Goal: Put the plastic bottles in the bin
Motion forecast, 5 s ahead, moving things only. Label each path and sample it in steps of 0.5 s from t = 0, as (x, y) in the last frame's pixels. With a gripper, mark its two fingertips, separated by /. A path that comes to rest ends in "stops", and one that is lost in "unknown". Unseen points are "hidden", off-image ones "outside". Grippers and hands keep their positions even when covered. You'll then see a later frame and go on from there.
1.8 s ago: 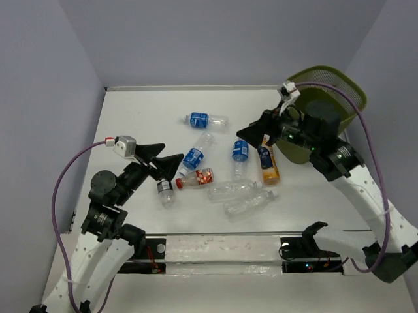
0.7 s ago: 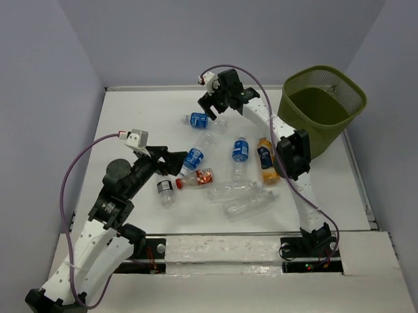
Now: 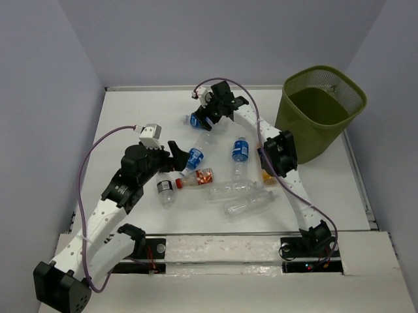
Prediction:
blue-label water bottle: (205, 121) (205, 111) (231, 75) (289, 66) (319, 89) (308, 122) (304, 129) stops
blue-label water bottle: (197, 154) (197, 154) (197, 154) (197, 154) (196, 154) (193, 153) (203, 122) (254, 79) (284, 90) (305, 115) (306, 127)
robot's left gripper: (169, 152)/(189, 154) (170, 155)/(190, 156) (174, 150)/(194, 150) (186, 138)/(207, 142) (190, 138)/(210, 143) (191, 144)/(206, 149) (199, 116)/(213, 119) (246, 54)/(263, 57) (301, 50)/(317, 52) (301, 63)/(325, 69) (214, 97)/(239, 104)
robot's right gripper: (200, 126)/(209, 113) (202, 121)/(209, 111) (209, 83)/(221, 71) (302, 61)/(325, 57) (315, 78)/(336, 81) (316, 83)/(343, 87) (304, 122)/(325, 120) (296, 156)/(297, 156) (286, 178)/(286, 178) (282, 179)/(288, 178) (272, 173)/(283, 173)

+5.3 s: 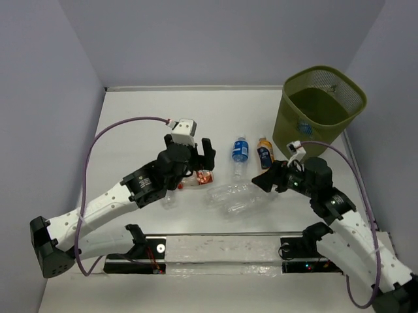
blue-label water bottle: (240, 157) (240, 157) (239, 152) (258, 128) (334, 53) hidden hidden (317, 121) (317, 121) (317, 121) hidden
orange drink bottle: (267, 160) (267, 160) (267, 160) (267, 160) (267, 160) (267, 160) (267, 160) (267, 160) (265, 148) (262, 135) (307, 72)
small black-cap bottle: (165, 188) (165, 188) hidden hidden hidden (165, 188) (165, 188) (165, 188) (163, 185) (160, 182) (160, 170)
robot's left gripper: (190, 147)/(215, 150) (177, 175)/(200, 177) (180, 184)/(202, 183) (181, 182)/(203, 180) (167, 172)/(189, 166) (146, 178)/(167, 166) (145, 185)/(166, 174) (150, 186)/(168, 176) (152, 187)/(169, 179) (153, 182)/(167, 175) (149, 168)/(163, 160)
robot's right gripper: (252, 177)/(264, 176) (232, 156)/(252, 156) (230, 154)/(248, 154) (232, 128)/(247, 128) (332, 55)/(352, 63) (304, 84)/(329, 89) (253, 158)/(272, 156) (255, 165)/(275, 165) (256, 162)/(275, 162) (260, 153)/(271, 152) (319, 66)/(336, 71)

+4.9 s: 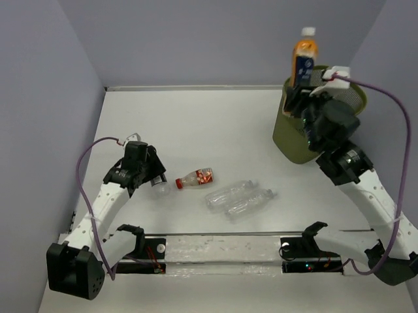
orange drink bottle: (300, 73) (333, 70) (319, 112) stops
small black-cap bottle: (157, 177) (170, 141) (239, 108) (300, 69) (312, 88) (306, 114) (307, 123) stops
robot's left gripper: (149, 174)/(163, 167) (162, 135)/(175, 129) (237, 96)/(254, 95) (299, 58)/(317, 63) (307, 74)/(328, 81) (288, 72)/(312, 83) (195, 140)/(219, 148) (183, 174)/(205, 183) (186, 173)/(206, 184) (185, 175)/(205, 186) (185, 175)/(203, 186)
robot's right gripper: (291, 87)/(307, 89) (325, 73)/(351, 81) (340, 100)/(340, 100) (303, 159)/(303, 159) (296, 167)/(296, 167) (291, 168)/(291, 168) (286, 174)/(286, 174) (273, 182)/(285, 184) (262, 192)/(275, 201) (259, 192)/(271, 204) (253, 191)/(264, 203)

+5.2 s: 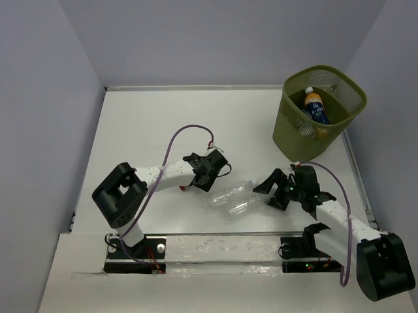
small red-cap bottle: (197, 178) (201, 175) hidden (206, 155) (209, 153) (215, 147) (262, 92) (306, 84) (334, 116) (332, 122) (332, 122)
clear unlabelled bottle: (250, 203) (252, 206) (266, 176) (299, 113) (323, 89) (316, 105) (315, 106) (314, 106) (312, 106) (309, 108) (308, 108)
robot's left gripper: (186, 176)/(201, 185) (190, 177)/(200, 182) (194, 162)/(204, 166) (194, 161)/(203, 165) (197, 161)/(206, 165) (203, 154)/(212, 158) (247, 102)/(257, 107) (300, 81)/(309, 84) (318, 95)/(336, 103) (282, 68)/(309, 81) (182, 124)/(208, 130)
robot's right gripper: (253, 190)/(263, 201) (256, 192)/(264, 200) (270, 169)/(280, 175) (312, 67)/(329, 72) (347, 59)/(368, 67) (336, 71)/(363, 83) (323, 125)/(323, 125) (311, 164)/(311, 164) (304, 171)/(304, 171) (296, 172)/(300, 172) (269, 184)/(278, 193)

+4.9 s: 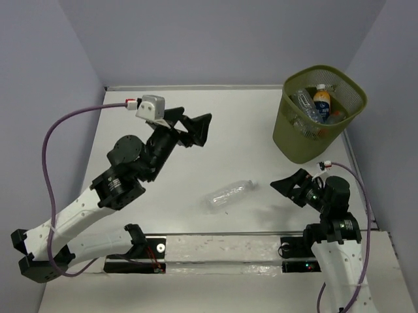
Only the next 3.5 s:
clear unlabelled bottle: (231, 194) (231, 194) (230, 194) (234, 180) (269, 125) (332, 82) (325, 94) (335, 99)
robot's left gripper: (188, 107)/(215, 114) (175, 148)/(200, 153) (173, 147)/(198, 153) (171, 146)/(195, 152) (163, 145)/(187, 150) (160, 145)/(184, 150) (160, 144)/(184, 150) (158, 142)/(182, 147)
robot's right gripper: (270, 182)/(281, 190) (246, 196)/(258, 206) (235, 181)/(246, 192) (237, 179)/(244, 185) (286, 94)/(297, 99) (344, 65)/(359, 73) (346, 73)/(367, 91) (359, 78)/(373, 90)

